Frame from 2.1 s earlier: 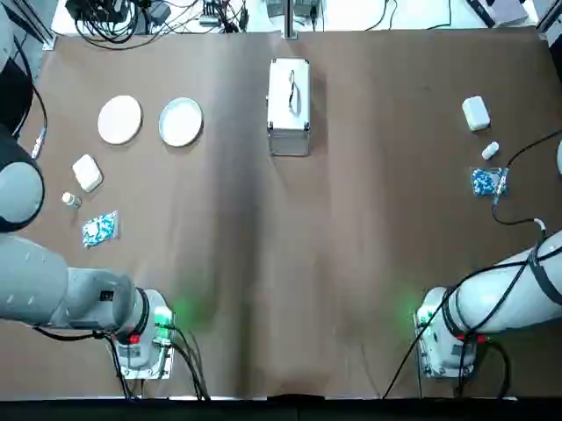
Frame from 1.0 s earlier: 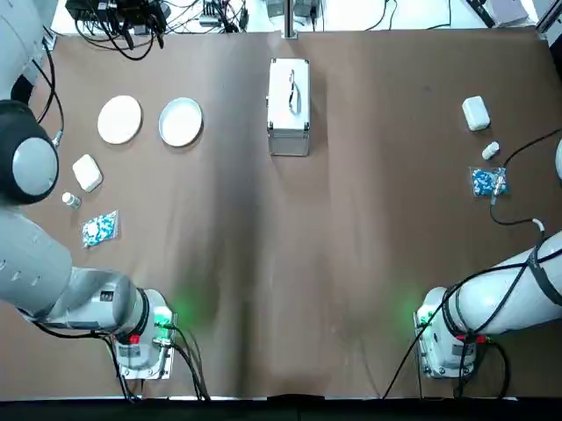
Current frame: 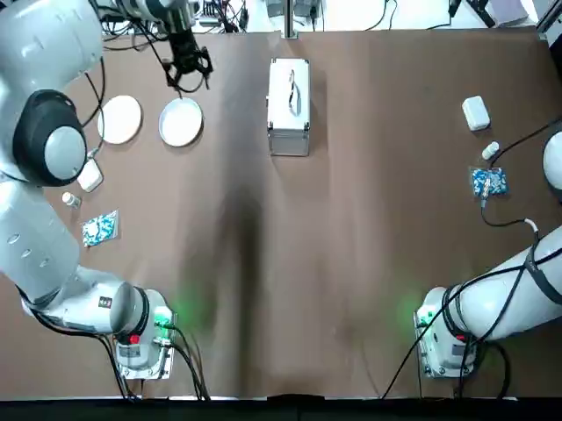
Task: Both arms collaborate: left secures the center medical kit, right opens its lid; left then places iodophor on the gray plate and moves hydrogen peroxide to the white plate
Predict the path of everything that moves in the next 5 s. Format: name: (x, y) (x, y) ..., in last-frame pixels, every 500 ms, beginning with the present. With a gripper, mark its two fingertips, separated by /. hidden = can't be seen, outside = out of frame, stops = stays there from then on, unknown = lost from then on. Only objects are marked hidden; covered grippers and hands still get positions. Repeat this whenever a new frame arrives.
left gripper: (181, 96)/(208, 88) (213, 104)/(229, 82) (237, 108)/(241, 84) (251, 113)/(253, 89) (258, 116)/(260, 93) (263, 120)/(265, 97) (265, 121)/(267, 100) (266, 118)/(267, 103) stops
right gripper: (450, 17)/(481, 11) (432, 22)/(460, 20) (387, 30)/(412, 35) (339, 36)/(362, 48) (308, 53)/(330, 67) (292, 69)/(311, 81) (289, 78)/(303, 86) (287, 83)/(296, 89) (287, 87)/(293, 93) stops

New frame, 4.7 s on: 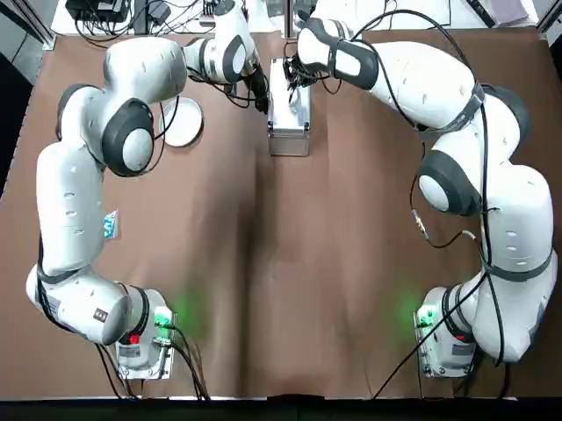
silver medical kit lid with handle: (289, 96) (290, 95) (292, 89) (298, 82) (312, 78) (318, 78) (321, 79) stops
left gripper: (266, 114)/(267, 107) (266, 114)/(267, 107) (267, 114)/(268, 107) (267, 114)/(268, 107) (267, 114)/(268, 107) (267, 114)/(268, 107) (267, 114)/(268, 107) (267, 115)/(268, 105) (261, 114)/(262, 96) (257, 108)/(259, 86) (262, 105)/(264, 82)
right gripper: (289, 89)/(292, 92) (290, 89)/(292, 91) (295, 84)/(298, 87) (305, 78)/(308, 81) (321, 79)/(323, 82) (327, 83)/(330, 85) (331, 93)/(338, 96) (335, 96)/(344, 101) (336, 95)/(347, 99) (338, 92)/(350, 97) (355, 81)/(370, 86)

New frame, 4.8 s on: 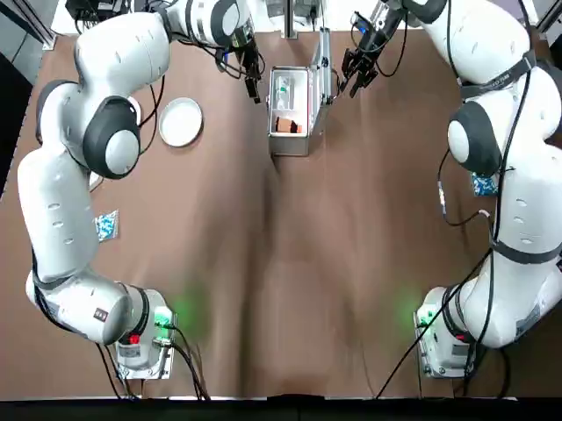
left gripper: (258, 103)/(260, 81) (269, 107)/(270, 84) (279, 111)/(281, 88) (289, 116)/(290, 92) (294, 124)/(295, 102) (295, 130)/(295, 109) (295, 133)/(296, 114) (296, 135)/(297, 116) stops
right gripper: (340, 91)/(352, 96) (379, 67)/(396, 70) (418, 42)/(440, 43) (452, 21)/(479, 20) (463, 13)/(491, 11) (464, 11)/(493, 8) (463, 10)/(492, 7) stops

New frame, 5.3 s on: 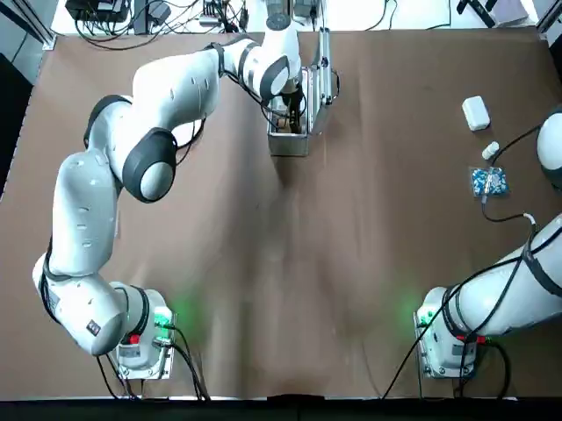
brown iodophor bottle with orange cap: (289, 125) (289, 126) (288, 120) (287, 114) (281, 101) (254, 65) (220, 42) (190, 37) (174, 36) (175, 32) (174, 38)
left gripper: (295, 132)/(296, 121) (295, 134)/(296, 123) (294, 128)/(295, 117) (293, 121)/(294, 110) (289, 107)/(289, 96) (262, 69)/(260, 59) (227, 45)/(223, 36) (198, 40)/(192, 30) (180, 39)/(175, 28) (181, 35)/(175, 25) (179, 41)/(175, 29)

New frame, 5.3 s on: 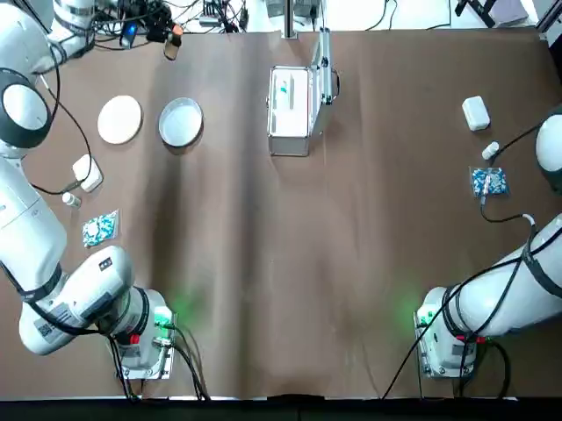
brown iodophor bottle with orange cap: (173, 43) (171, 58) (171, 83) (174, 94) (177, 103) (180, 111) stops
left gripper: (177, 45)/(174, 32) (174, 58)/(171, 46) (174, 83)/(171, 72) (176, 94)/(173, 83) (179, 103)/(176, 92) (181, 110)/(178, 99) (177, 102)/(178, 86) (172, 95)/(178, 72) (174, 84)/(185, 56) (193, 66)/(209, 39) (207, 62)/(228, 39)

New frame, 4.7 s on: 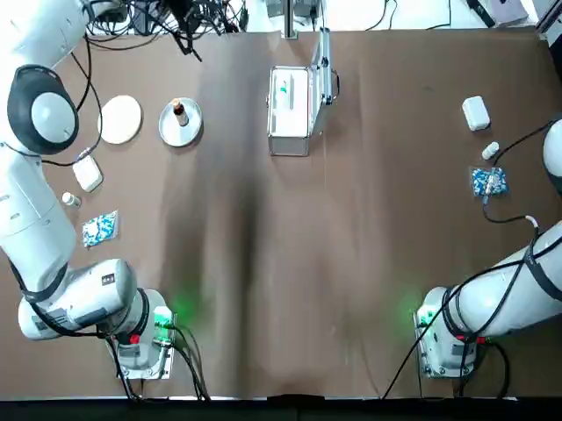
left gripper: (201, 60)/(220, 34) (213, 64)/(235, 43) (228, 73)/(253, 58) (245, 82)/(270, 74) (258, 90)/(283, 87) (263, 95)/(286, 92) (269, 100)/(288, 97) (271, 103)/(288, 101) (272, 105)/(288, 103) (274, 108)/(288, 106) (275, 109)/(287, 107)

